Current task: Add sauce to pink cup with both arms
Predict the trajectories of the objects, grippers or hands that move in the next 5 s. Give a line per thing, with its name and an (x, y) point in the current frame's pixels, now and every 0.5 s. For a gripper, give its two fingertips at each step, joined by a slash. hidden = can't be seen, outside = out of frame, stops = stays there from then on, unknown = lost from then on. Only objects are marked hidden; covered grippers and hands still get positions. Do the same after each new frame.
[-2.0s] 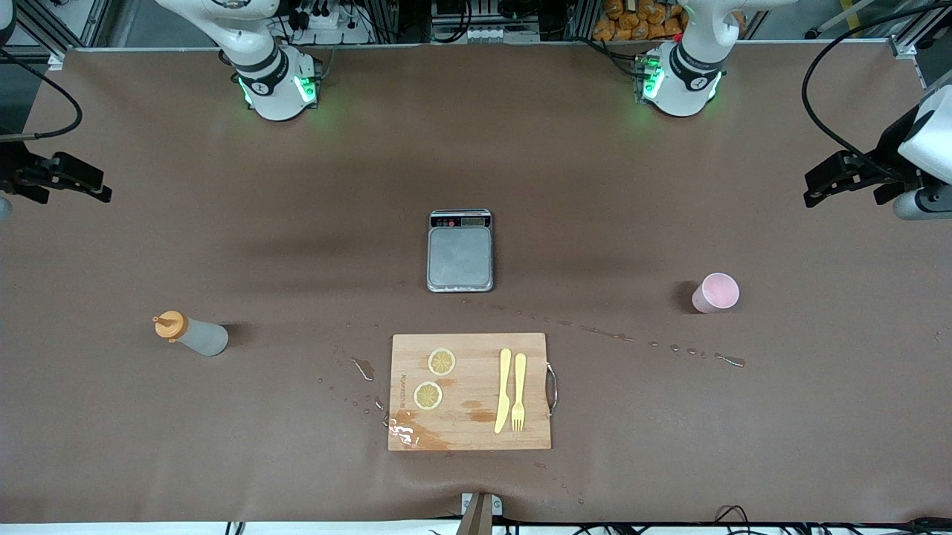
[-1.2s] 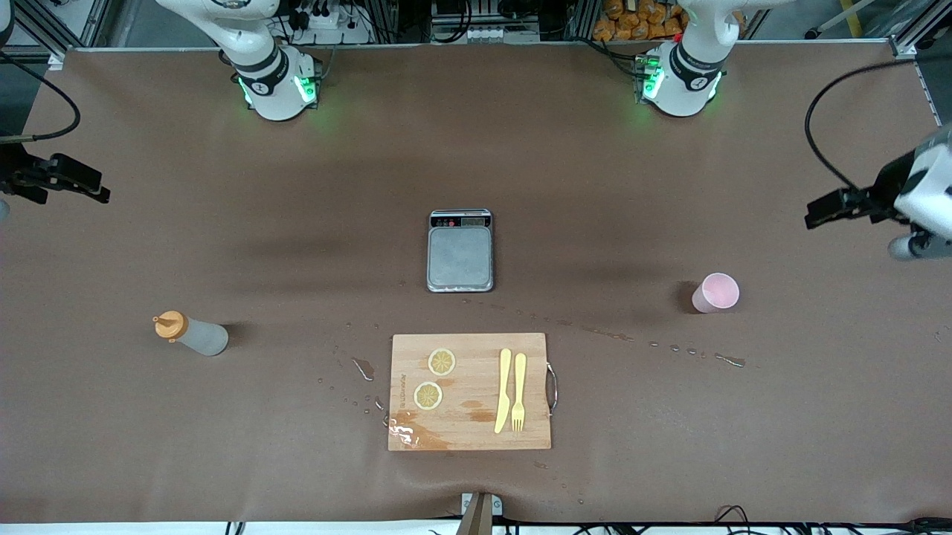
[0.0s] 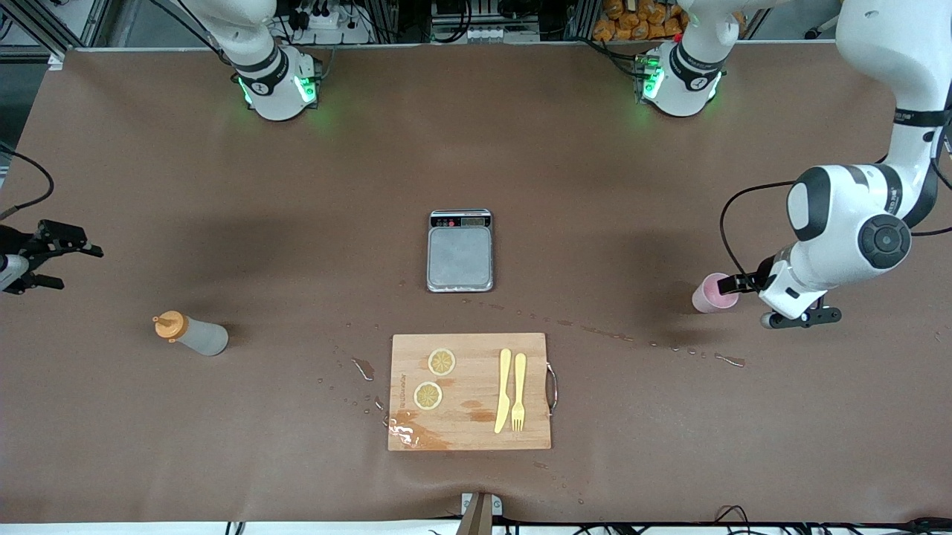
pink cup: (716, 293) (716, 293) (710, 293) (657, 293) (581, 282) (477, 258) (451, 254) stops
sauce bottle with orange cap: (193, 333) (193, 333) (193, 333) (193, 333) (193, 333) (193, 333) (184, 339) (155, 342) (169, 320) (254, 289) (301, 271)
robot's left gripper: (723, 291)/(763, 286) (717, 293)/(747, 289) (722, 292)/(725, 291) (693, 299)/(694, 300) (596, 283)/(597, 283) (489, 253)/(490, 253) (463, 247)/(465, 247) (459, 254)/(476, 251) (524, 264)/(569, 247) (660, 253)/(711, 234) (738, 226)/(798, 219)
robot's right gripper: (64, 284)/(100, 254) (91, 320)/(119, 284) (128, 339)/(150, 301) (147, 345)/(169, 306) (164, 352)/(186, 314) (183, 355)/(203, 318) (190, 351)/(202, 329) (152, 357)/(162, 338) (155, 333)/(160, 312) (240, 311)/(241, 289) (307, 281)/(308, 260)

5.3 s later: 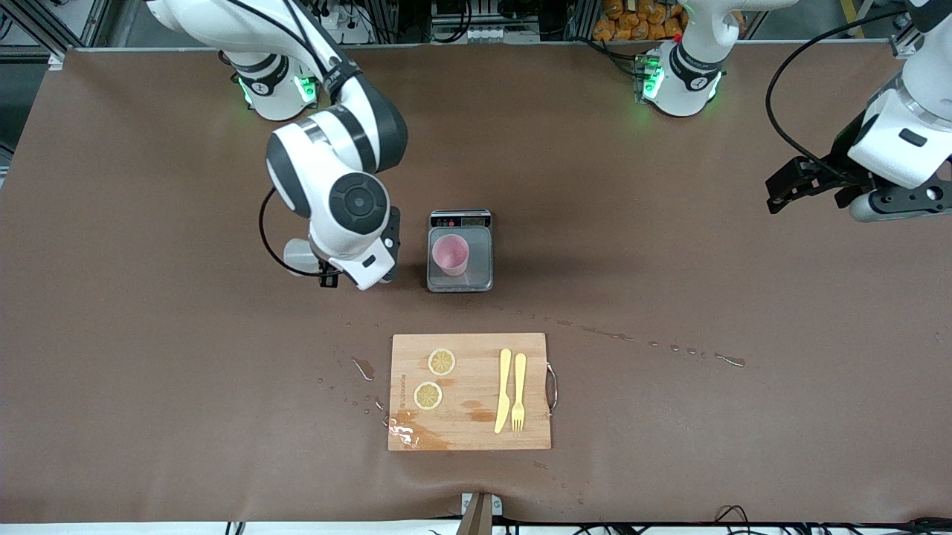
sauce bottle with orange cap: (323, 262) (336, 232) (339, 227) (342, 232) (355, 233) (367, 233) (354, 241) (324, 261) (293, 281) (248, 303) (200, 326)
robot's left gripper: (772, 209)/(834, 203) (774, 211)/(835, 205) (776, 209)/(837, 202) (782, 209)/(842, 202) (784, 210)/(845, 202) (784, 210)/(845, 202) (784, 209)/(845, 201) (783, 209)/(844, 201) (780, 210)/(840, 203) (751, 214)/(810, 209) (664, 220)/(717, 208)
robot's right gripper: (323, 266)/(325, 245) (331, 235)/(335, 215) (332, 237)/(333, 217) (330, 240)/(331, 221) (355, 242)/(355, 223) (361, 242)/(361, 223) (366, 246)/(369, 226) (340, 259)/(348, 239) (292, 275)/(303, 256) (231, 305)/(242, 286) (199, 333)/(207, 312)

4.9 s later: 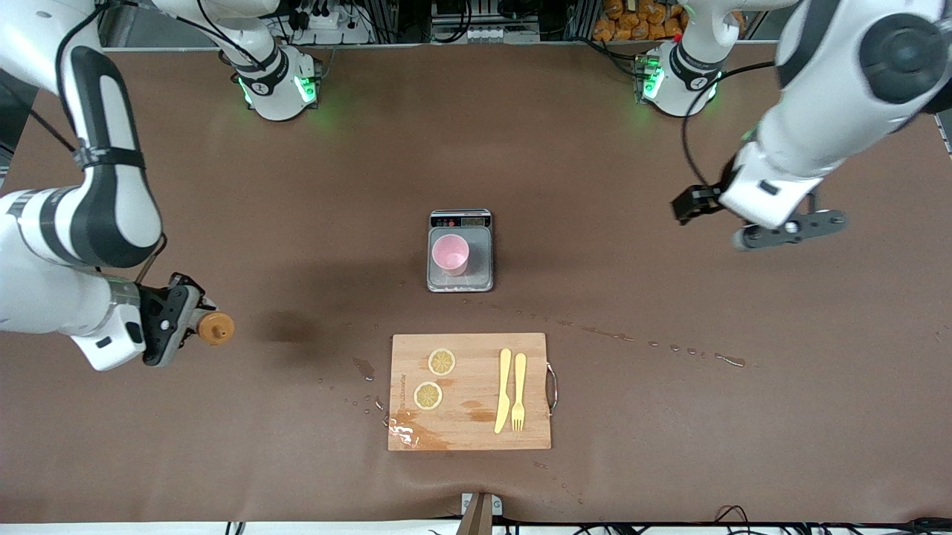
sauce bottle with orange cap: (201, 322) (213, 329) stops
robot's left gripper: (677, 220)/(731, 208) (573, 215)/(622, 201) (545, 216)/(592, 202) (563, 230)/(611, 215) (664, 219)/(720, 207) (759, 203)/(822, 199) (828, 191)/(892, 190) (836, 188)/(901, 188) (838, 171)/(907, 171) (836, 167)/(905, 168) (826, 166)/(895, 170)
robot's right gripper: (200, 331)/(209, 310) (214, 339)/(220, 319) (225, 343)/(228, 324) (221, 341)/(223, 323) (227, 340)/(229, 322) (222, 338)/(225, 320) (206, 352)/(214, 312) (176, 348)/(185, 308) (140, 346)/(155, 303) (96, 306)/(125, 266) (28, 253)/(81, 227)

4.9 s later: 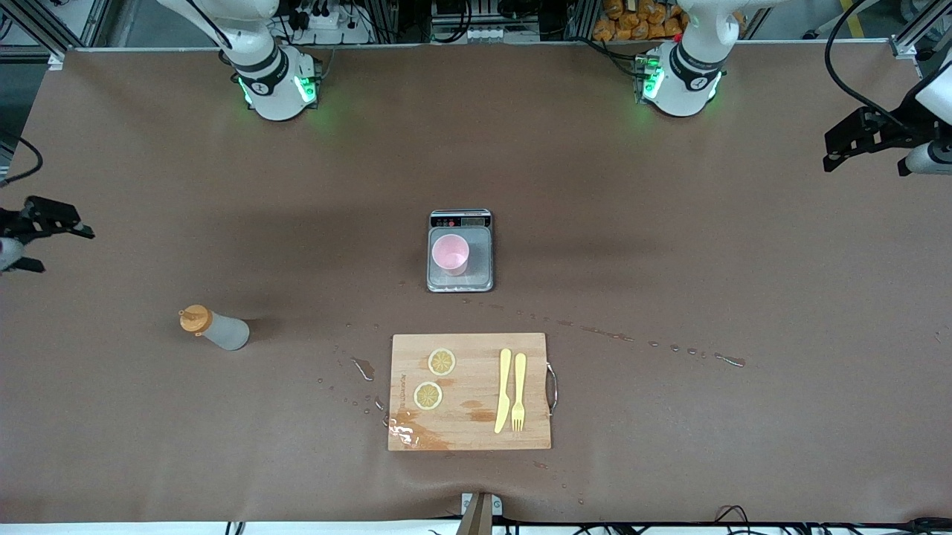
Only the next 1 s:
robot's right gripper: (42, 264)/(89, 234) (28, 216)/(87, 206) (13, 188)/(73, 186)

